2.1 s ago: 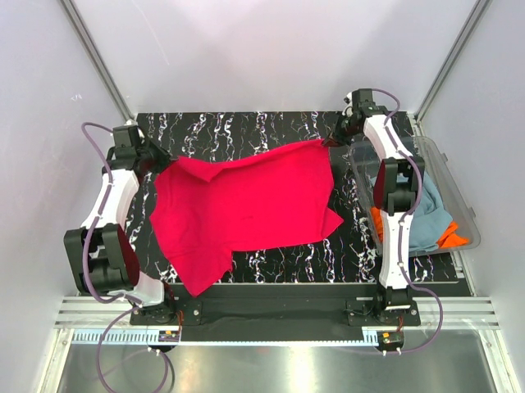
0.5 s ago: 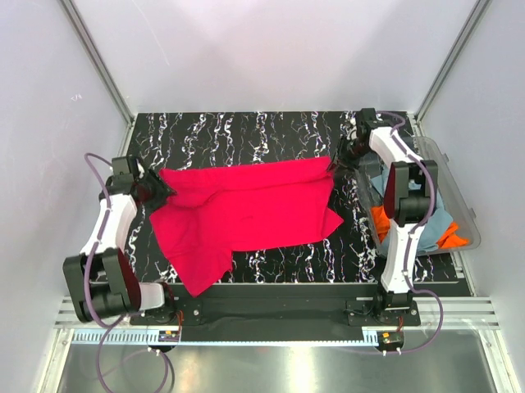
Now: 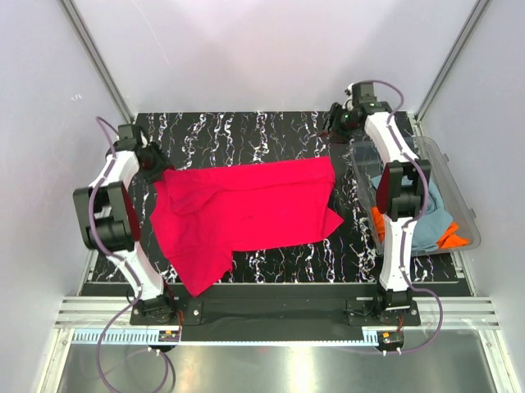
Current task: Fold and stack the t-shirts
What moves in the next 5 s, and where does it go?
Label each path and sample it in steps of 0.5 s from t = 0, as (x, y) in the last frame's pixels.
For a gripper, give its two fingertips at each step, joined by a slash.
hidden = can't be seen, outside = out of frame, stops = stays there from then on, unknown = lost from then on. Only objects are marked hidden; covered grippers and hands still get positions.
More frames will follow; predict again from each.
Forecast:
red t-shirt: (240, 213) (239, 213) (237, 208) (235, 196) stops
robot's left gripper: (163, 178)/(173, 169) (163, 176)/(172, 169) (159, 169)/(166, 163) (151, 162)/(163, 153) (161, 193)/(173, 184) (169, 193)/(178, 185) (169, 193)/(179, 185) (172, 190)/(180, 183) (178, 187)/(181, 184) (176, 177)/(176, 177) (174, 181)/(179, 175)
robot's right gripper: (318, 137)/(327, 142) (314, 152)/(317, 154) (316, 159)/(319, 161) (314, 142)/(324, 147) (237, 156)/(246, 159) (215, 183)/(217, 185) (205, 183)/(206, 185) (207, 184)/(209, 187) (210, 183)/(213, 186) (209, 181)/(211, 183) (208, 181)/(209, 183)

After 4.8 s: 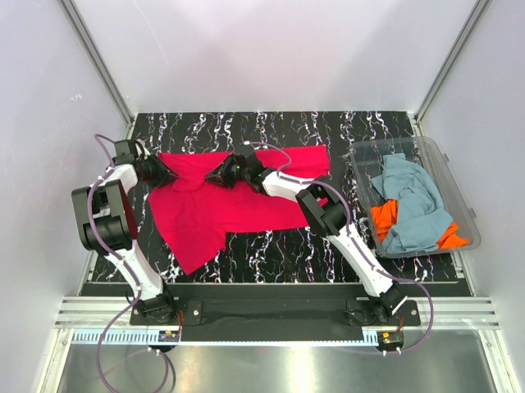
red t-shirt: (235, 196) (235, 196) (235, 196) (235, 196) (235, 196) (235, 196) (235, 196) (235, 196) (235, 196) (229, 185) (229, 185)
robot's left gripper: (175, 179)/(178, 176) (175, 187)/(180, 181) (176, 189)/(180, 185) (177, 188)/(179, 186) (176, 184)/(176, 184) (176, 189)/(176, 189) (174, 194)/(174, 194) (164, 185)/(170, 178) (175, 172)/(179, 167) (167, 156)/(172, 149) (147, 189)/(155, 181)
robot's right gripper: (206, 178)/(208, 180) (209, 183)/(212, 186) (209, 183)/(211, 186) (206, 182)/(207, 184) (210, 183)/(210, 183) (216, 183)/(216, 183) (219, 192)/(219, 192) (262, 177)/(269, 182) (303, 157)/(310, 159) (303, 148)/(313, 150) (318, 156)/(335, 160)

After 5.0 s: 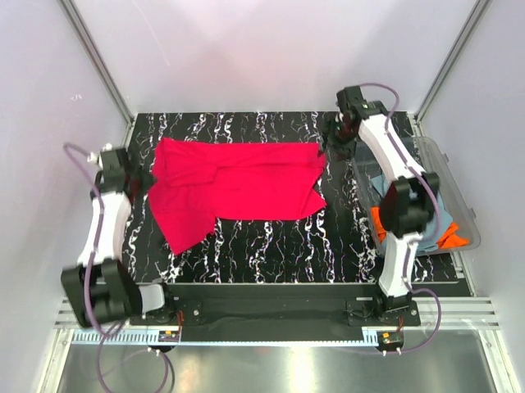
red t-shirt: (229, 185) (229, 185) (229, 185) (229, 185) (236, 187) (243, 190) (245, 193) (249, 183) (250, 177) stops
robot's left gripper: (147, 189)/(155, 181) (170, 250)/(176, 241) (172, 256)/(178, 248) (177, 245)/(177, 245) (176, 238)/(176, 238) (170, 231)/(170, 231) (172, 234)/(172, 234) (179, 181)/(179, 181) (184, 151)/(184, 151) (186, 151)/(186, 151) (188, 147)/(188, 147)
robot's right gripper: (319, 156)/(335, 160) (318, 200)/(334, 205) (316, 200)/(331, 205) (318, 203)/(327, 208) (322, 207)/(323, 207) (338, 225)/(338, 225) (341, 232)/(341, 232) (337, 203)/(337, 203) (339, 187)/(339, 187) (336, 182)/(336, 182) (335, 179)/(335, 179)

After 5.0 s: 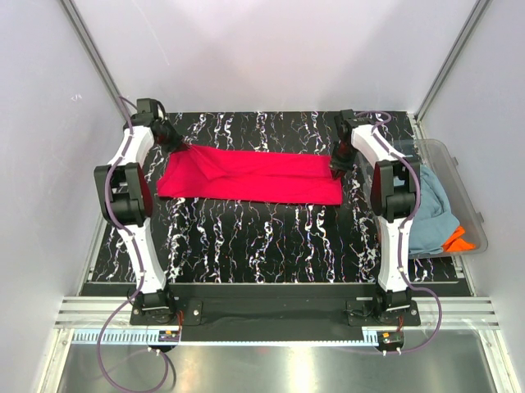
red t-shirt: (250, 174) (250, 174) (250, 174) (249, 173) (249, 173) (250, 174) (254, 180) (256, 188) (258, 187) (261, 184) (252, 202)
robot's left gripper: (188, 147)/(188, 147) (191, 147)/(191, 147) (186, 146)/(186, 146) (180, 148)/(182, 145) (170, 165)/(173, 162) (171, 187)/(172, 186) (166, 183)/(169, 181) (172, 170)/(185, 157) (196, 187)/(207, 175) (202, 162)/(213, 152) (224, 148)/(233, 140)
robot's right gripper: (335, 179)/(335, 179) (335, 181)/(335, 181) (334, 180)/(334, 180) (332, 175)/(339, 177) (322, 177)/(327, 178) (327, 199)/(328, 200) (330, 217)/(332, 217) (315, 200)/(339, 203) (299, 193)/(322, 188) (297, 209)/(320, 204) (242, 249)/(268, 248)

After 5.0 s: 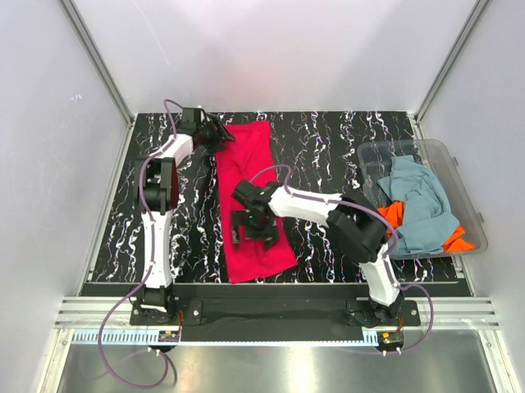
red t-shirt: (251, 203) (252, 205) (252, 203) (252, 200) (252, 200) (252, 200) (252, 200) (252, 199) (252, 192) (251, 185) (251, 178)
robot's left gripper: (225, 148)/(235, 140) (223, 143)/(237, 136) (244, 151)/(257, 146) (240, 152)/(254, 147) (216, 191)/(230, 187) (215, 267)/(230, 260) (222, 269)/(233, 261) (224, 272)/(233, 265) (227, 274)/(227, 274) (227, 275)/(227, 275) (223, 191)/(223, 191)
robot's right gripper: (238, 250)/(264, 249) (264, 231)/(290, 225) (288, 230)/(314, 228) (286, 231)/(311, 232) (296, 250)/(310, 254) (292, 265)/(302, 270) (289, 265)/(296, 269) (289, 266)/(293, 268) (293, 272)/(293, 272) (295, 274)/(295, 274) (280, 182)/(280, 182)

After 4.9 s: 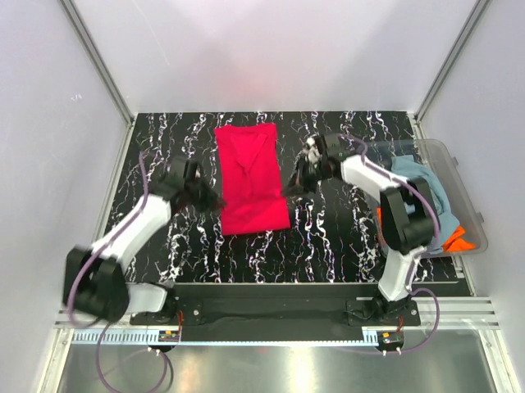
red t-shirt: (251, 179) (250, 173) (249, 166) (249, 166) (250, 165) (250, 162) (250, 162) (250, 159) (250, 159) (248, 167) (245, 173)
robot's left gripper: (226, 204)/(226, 204) (223, 176)/(223, 176) (216, 172)/(219, 169) (223, 171)/(225, 169) (240, 183)/(243, 181) (231, 143)/(234, 141) (228, 147)/(230, 144) (249, 162)/(251, 160) (237, 163)/(240, 160) (234, 206)/(238, 203) (212, 216)/(222, 208)
robot's right gripper: (282, 195)/(282, 195) (276, 171)/(276, 171) (274, 161)/(277, 164) (285, 167)/(288, 170) (264, 177)/(268, 178) (263, 156)/(268, 158) (274, 151)/(280, 155) (268, 186)/(269, 187) (270, 195)/(271, 196) (279, 214)/(280, 215) (281, 218)/(289, 227)

